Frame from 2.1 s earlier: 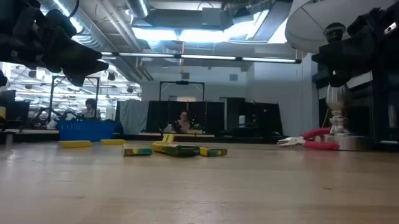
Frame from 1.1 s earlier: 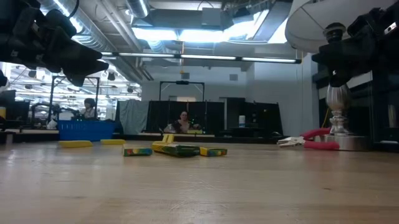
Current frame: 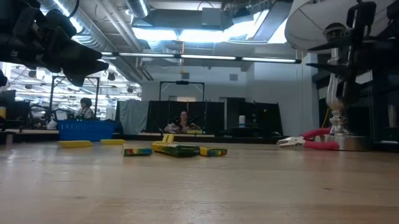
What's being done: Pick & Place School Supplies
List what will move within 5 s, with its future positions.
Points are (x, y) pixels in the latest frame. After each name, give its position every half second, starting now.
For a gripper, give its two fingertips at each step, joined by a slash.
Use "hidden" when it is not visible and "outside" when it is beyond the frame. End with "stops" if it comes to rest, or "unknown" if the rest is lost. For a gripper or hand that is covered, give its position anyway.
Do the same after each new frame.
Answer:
robot's left gripper: (108, 67)/(102, 59) (108, 65)/(103, 57) outside outside outside outside outside (53, 22)/outside (95, 60)/(90, 41) (143, 63)/(129, 63) (154, 118)/(138, 125)
robot's right gripper: (309, 40)/(308, 53) outside/(315, 12) outside outside outside outside outside outside outside/(238, 2) outside/(240, 0) outside

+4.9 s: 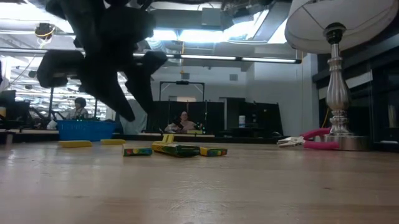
yellow and green crayon box: (175, 149) (175, 149) (176, 149) (177, 149) (178, 150) (176, 150) (170, 149) (161, 138) (158, 88) (154, 39) (155, 4)
yellow and green crayon box: (137, 150) (137, 150) (137, 150) (137, 150) (137, 150) (137, 150) (132, 150) (124, 149) (122, 150) stops
robot's left gripper: (150, 115)/(134, 120) (180, 116)/(163, 124) (182, 138)/(160, 148) (193, 147)/(173, 155) (184, 151)/(164, 158) (178, 155)/(157, 160) (174, 156)/(158, 159) (172, 143)/(158, 141) (179, 78)/(166, 67) (173, 15)/outside outside

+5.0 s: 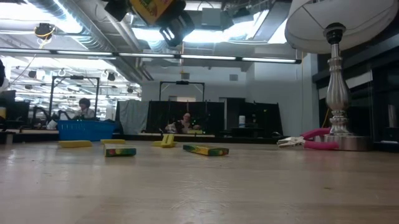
robot's left gripper: outside outside outside outside outside (178, 14)/(173, 1) (158, 18)/(150, 4) (159, 18)/(151, 3) (157, 22)/(149, 5) (159, 19)/(154, 2) (162, 15)/outside

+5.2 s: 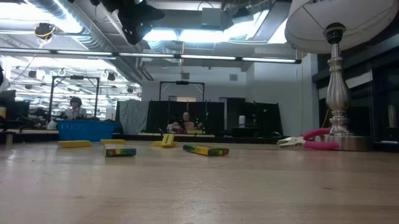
robot's left gripper: (161, 14)/outside (162, 14)/outside (162, 24)/(158, 7) (136, 69)/(134, 60) (127, 25)/(124, 12) (117, 20)/(114, 6) (118, 16)/(116, 1) (120, 3)/outside stops
robot's right gripper: outside outside outside outside/(265, 11) (183, 71)/(200, 82) (188, 107)/(209, 112) (186, 118)/(212, 122) (190, 143)/(216, 144) (193, 144)/(214, 144) (200, 144)/(216, 145) (240, 142)/(254, 138)

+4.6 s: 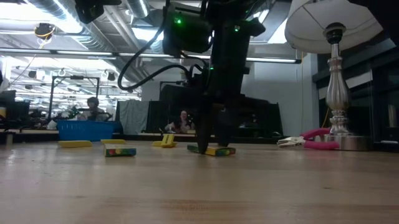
robot's left gripper: (119, 2)/outside (120, 1)/outside outside outside outside outside outside outside (88, 40)/(85, 28) (69, 42)/(59, 30) (79, 88)/(50, 84)
robot's right gripper: (203, 145)/(220, 145) (254, 138)/(267, 133) (331, 84)/(341, 79) outside outside outside outside outside (175, 35)/(198, 55) (151, 18)/(173, 46) (253, 10)/(282, 47)

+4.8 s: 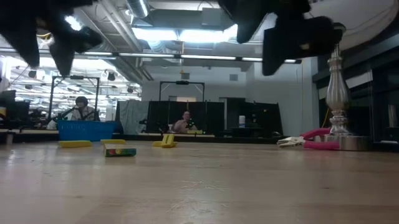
yellow and green crayon box: (119, 150) (119, 150) (119, 150) (119, 150) (119, 150) (119, 150) (119, 150) (119, 150) (119, 150) (127, 135) (170, 80)
robot's left gripper: (65, 77)/(40, 70) (119, 84)/(93, 83) (122, 108)/(94, 108) (131, 123)/(104, 123) (134, 131)/(108, 132) (140, 129)/(114, 132) (134, 126)/(103, 130) (136, 147)/(100, 150) (132, 152)/(100, 155) (126, 152)/(106, 153) (169, 103)/(151, 101)
robot's right gripper: (231, 28)/(256, 58) outside/(360, 20) outside outside outside outside outside outside outside outside outside

